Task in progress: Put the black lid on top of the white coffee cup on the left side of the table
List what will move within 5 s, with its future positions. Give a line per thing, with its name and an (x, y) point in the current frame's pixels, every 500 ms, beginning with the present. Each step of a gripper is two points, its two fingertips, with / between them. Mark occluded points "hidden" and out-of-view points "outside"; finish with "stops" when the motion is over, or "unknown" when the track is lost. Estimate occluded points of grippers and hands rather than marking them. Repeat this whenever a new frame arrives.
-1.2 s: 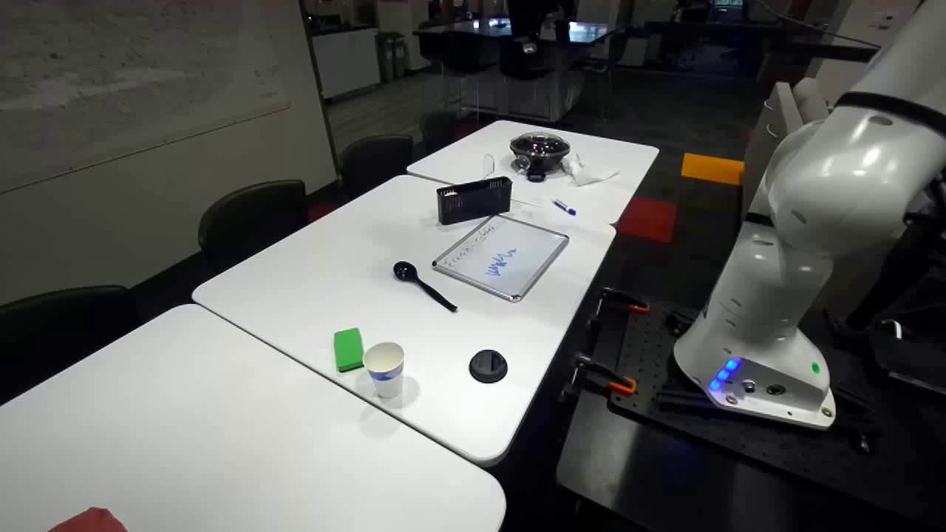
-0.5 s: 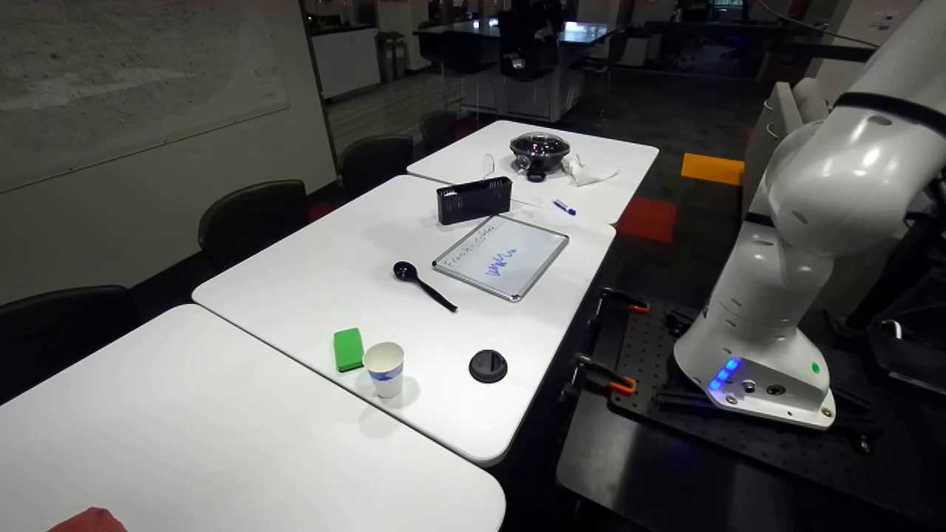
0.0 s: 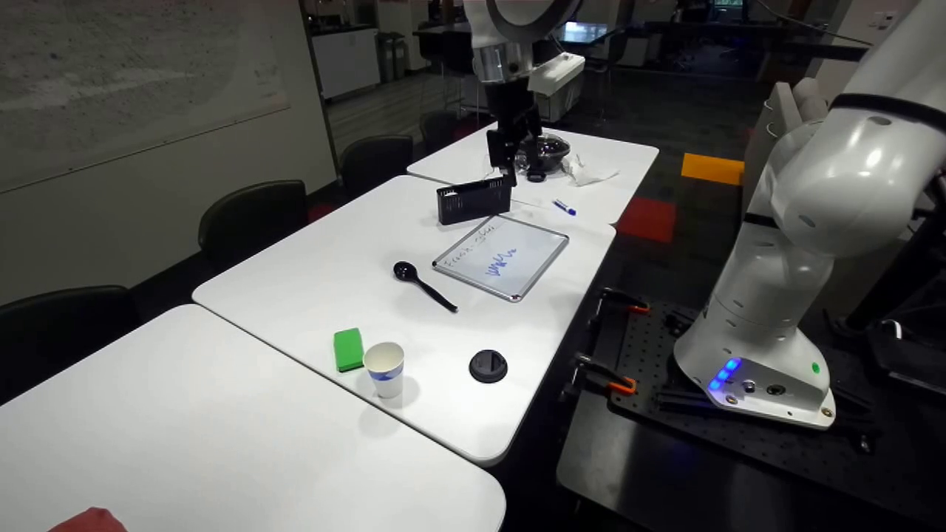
black cup lid: (488, 365) (488, 365) (488, 365) (488, 365) (488, 365) (488, 365) (488, 365) (488, 365) (486, 364) (485, 362) (466, 335)
gripper: (530, 163)/(511, 183) (531, 187)/(512, 209) (507, 209)/(483, 226) (513, 269)/(487, 285) (519, 306)/(492, 324) (514, 325)/(487, 344) (506, 338)/(478, 358) (502, 345)/(474, 366) (501, 349)/(476, 368) (497, 350)/(475, 367) (477, 324)/(455, 338)

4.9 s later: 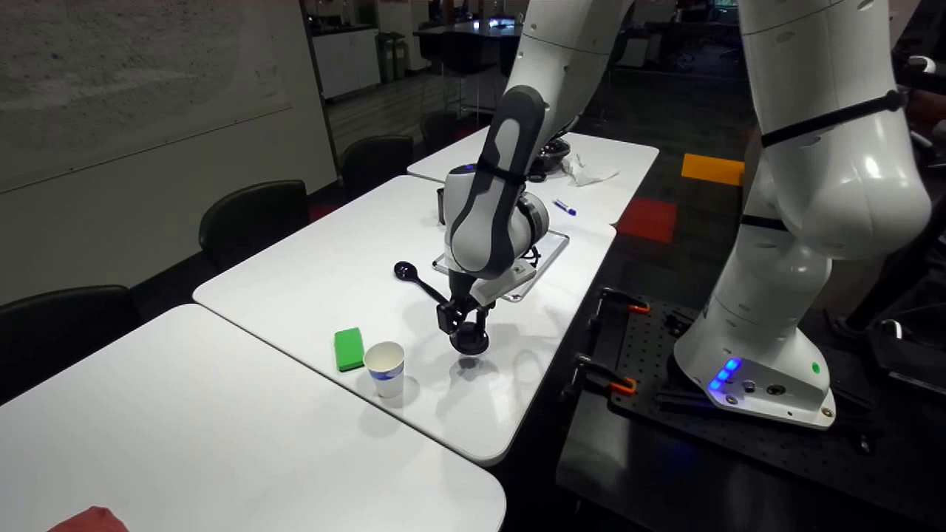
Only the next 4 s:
black cup lid: (469, 338) (451, 309) (424, 305) (399, 318) (390, 337) (383, 352) stops
gripper: (480, 328)/(457, 343) (464, 295)/(439, 309) (435, 285)/(409, 297) (409, 309)/(381, 324) (399, 329)/(371, 344) (394, 341)/(365, 359) (394, 339)/(358, 362) (403, 307)/(369, 332) (442, 232)/(410, 252)

